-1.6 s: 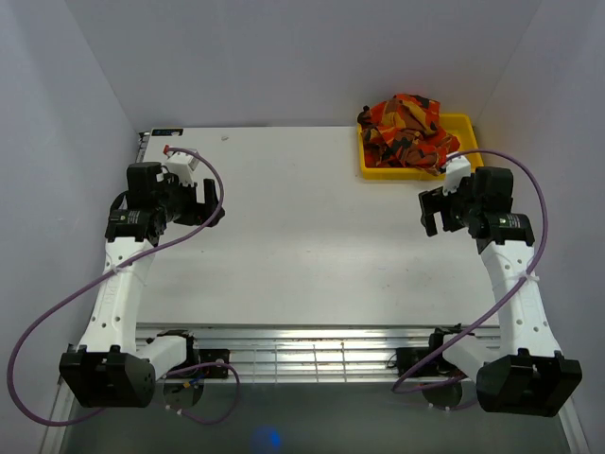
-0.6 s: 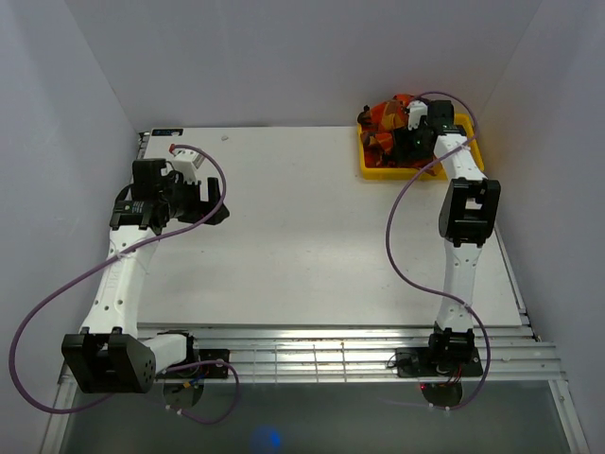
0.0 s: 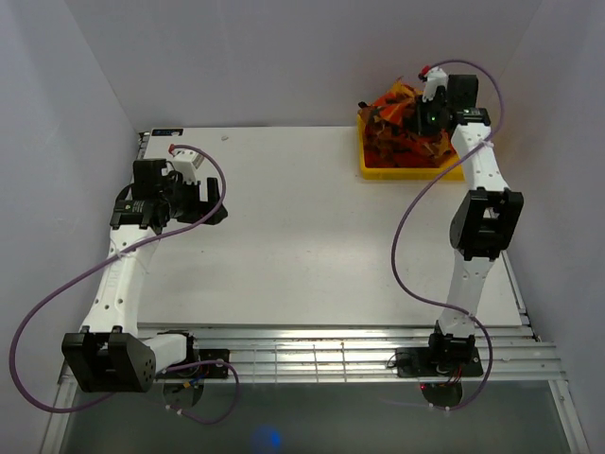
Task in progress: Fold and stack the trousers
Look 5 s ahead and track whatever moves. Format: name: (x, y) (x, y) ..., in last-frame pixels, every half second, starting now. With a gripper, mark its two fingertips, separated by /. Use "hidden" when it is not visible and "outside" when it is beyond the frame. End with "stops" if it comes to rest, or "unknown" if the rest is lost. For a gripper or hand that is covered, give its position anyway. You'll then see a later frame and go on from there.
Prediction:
orange camouflage trousers: (405, 126) (339, 110) (273, 95) (266, 113) (323, 181) (354, 218) (390, 189) (410, 171) (399, 201) (371, 208) (300, 217)
yellow plastic bin: (420, 147) (408, 153) (396, 160) (380, 169) (372, 174) (383, 167) (412, 151) (434, 145) stops
robot's left gripper: (198, 209)/(226, 212) (187, 202)/(218, 202) (178, 185)/(207, 180) (186, 188)/(214, 184) (199, 196)/(223, 197) (200, 200)/(224, 202) (201, 199)/(224, 199) (252, 183)/(273, 194) (335, 174)/(353, 177) (243, 144)/(261, 142) (221, 176)/(242, 173)
robot's right gripper: (411, 126)/(413, 125) (404, 41)/(406, 39) (267, 55)/(269, 52) (280, 30)/(284, 26) (367, 146)/(370, 144) (356, 192)/(358, 191) (433, 154)/(436, 154) (426, 99)/(428, 100) (425, 182)/(428, 181) (347, 198)/(348, 196) (291, 168)/(308, 152)

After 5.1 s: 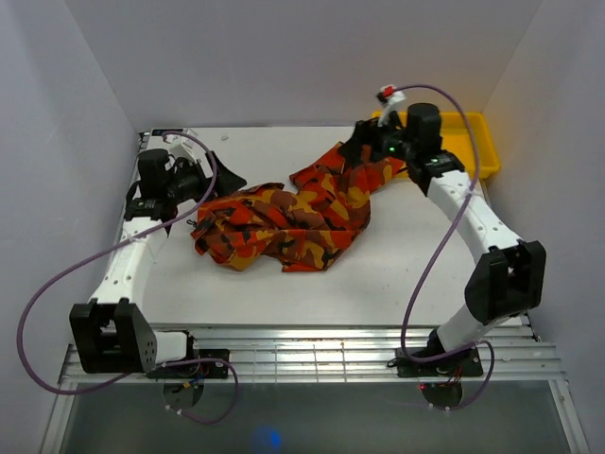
orange camouflage trousers: (295, 215) (293, 215) (292, 215) (293, 214) (300, 200) (316, 200) (329, 223) (333, 225) (314, 228) (289, 240) (287, 245)
robot's left gripper: (225, 186)/(245, 181) (226, 190)/(247, 184) (225, 189)/(246, 184) (226, 196)/(247, 191) (216, 200)/(238, 193) (207, 215)/(231, 210) (213, 225)/(231, 221) (209, 239)/(222, 232) (200, 229)/(200, 229) (150, 245)/(150, 245) (141, 226)/(141, 226)
robot's right gripper: (334, 150)/(356, 141) (351, 182)/(375, 185) (333, 169)/(355, 174) (332, 177)/(338, 178) (339, 129)/(339, 129) (408, 163)/(408, 163) (439, 198)/(439, 198) (447, 215)/(447, 215) (450, 221)/(463, 222) (442, 224)/(443, 224) (438, 221)/(446, 217)

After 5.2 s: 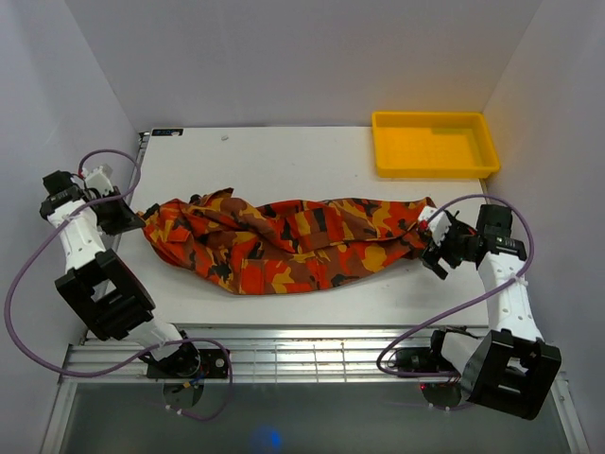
orange camouflage trousers: (286, 243) (286, 242) (288, 237) (297, 190) (296, 179) (293, 183) (297, 201) (296, 214) (284, 205) (283, 202) (289, 204)
robot's left gripper: (144, 223)/(144, 223) (142, 213)/(142, 213) (145, 213)/(145, 213) (112, 172)/(112, 172) (92, 137)/(92, 137) (105, 149)/(105, 149) (134, 165)/(134, 165) (126, 189)/(126, 189) (137, 174)/(137, 174) (131, 181)/(146, 174) (170, 200)/(184, 201)
robot's right gripper: (424, 262)/(439, 237) (414, 264)/(418, 237) (407, 239)/(409, 231) (467, 174)/(467, 174) (503, 135)/(503, 135) (515, 138)/(515, 138) (506, 145)/(506, 145) (504, 176)/(504, 176) (442, 160)/(442, 160) (442, 177)/(457, 160) (443, 180)/(445, 178)

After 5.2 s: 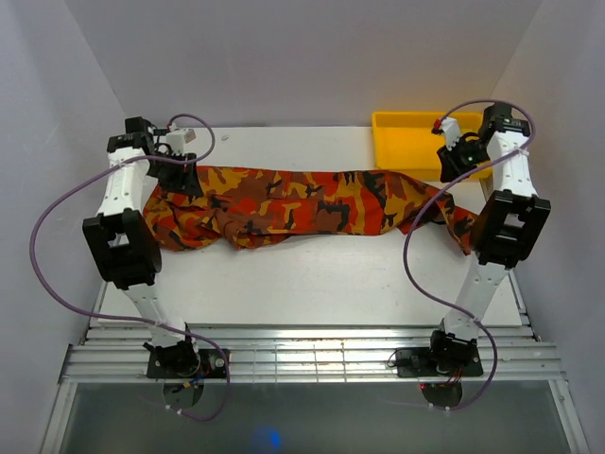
orange camouflage trousers: (291, 205) (291, 205) (291, 205) (291, 205) (291, 205) (293, 205) (309, 213) (321, 222) stops
robot's left gripper: (190, 193)/(203, 194) (258, 162)/(269, 167) (231, 187)/(243, 188) (171, 190)/(184, 185) (172, 197)/(185, 191) (168, 200)/(182, 196) (165, 201)/(177, 195) (159, 200)/(172, 192) (135, 213)/(150, 206) (148, 252)/(157, 244) (164, 234)/(169, 231)
robot's right gripper: (441, 180)/(445, 176) (400, 250)/(402, 244) (403, 233)/(407, 226) (406, 233)/(410, 227) (404, 234)/(409, 227) (411, 226)/(411, 226) (479, 208)/(479, 208) (500, 248)/(505, 244) (443, 197)/(449, 189) (399, 205)/(403, 199) (396, 214)/(399, 209)

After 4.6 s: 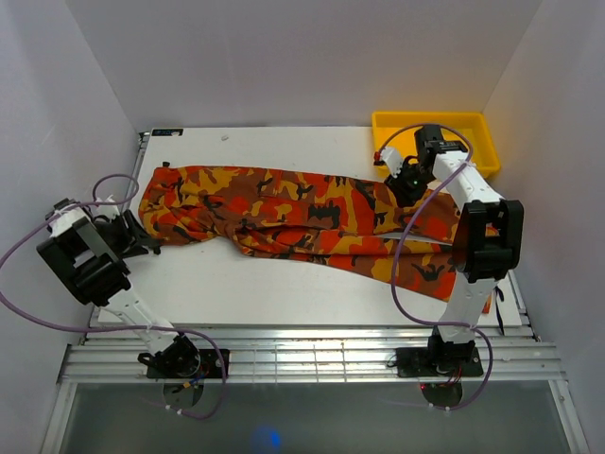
orange camouflage trousers: (323, 224) (323, 223) (319, 224) (314, 228) (315, 229) (314, 229) (312, 225) (310, 213) stops
robot's left gripper: (148, 251)/(158, 243) (167, 230)/(167, 230) (124, 210)/(124, 210) (147, 187)/(148, 187) (166, 162)/(187, 171) (252, 194)/(260, 197) (250, 192)/(259, 194) (233, 174)/(248, 180) (216, 206)/(226, 226) (208, 225)/(218, 241) (225, 233)/(231, 253)
robot's right gripper: (399, 206)/(403, 200) (396, 219)/(399, 214) (402, 213)/(404, 210) (407, 206)/(414, 195) (445, 243)/(458, 218) (432, 229)/(440, 218) (424, 217)/(433, 207) (428, 196)/(443, 179) (441, 274)/(452, 253) (434, 303)/(440, 281) (432, 311)/(434, 289)

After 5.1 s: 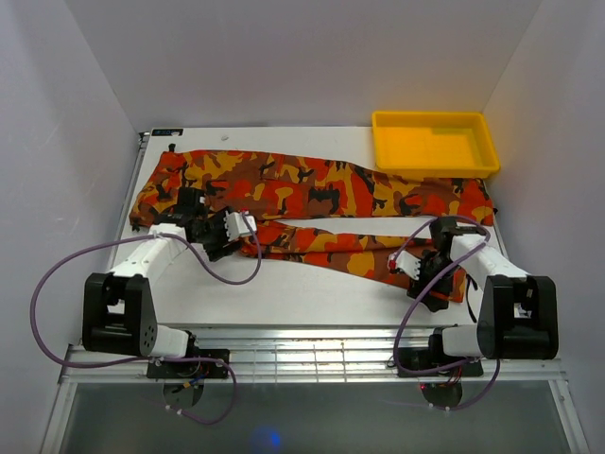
orange camouflage trousers: (310, 213) (309, 210) (308, 206) (306, 207) (305, 225) (308, 223) (315, 224) (319, 225) (318, 222) (315, 219) (315, 218)
robot's left gripper: (228, 232)/(232, 253) (242, 246)/(240, 263) (239, 251)/(239, 255) (233, 234)/(233, 234) (229, 209)/(229, 209) (214, 161)/(225, 170) (152, 240)/(165, 243) (164, 195)/(176, 201) (176, 201)/(187, 203) (167, 199)/(181, 203) (168, 244)/(181, 250)
robot's right gripper: (432, 310)/(434, 289) (434, 286)/(434, 286) (432, 268)/(432, 268) (446, 239)/(446, 239) (453, 232)/(453, 232) (446, 241)/(446, 241) (463, 254)/(469, 237) (440, 207)/(447, 197) (426, 209)/(433, 202) (433, 201)/(446, 187) (442, 283)/(450, 265)

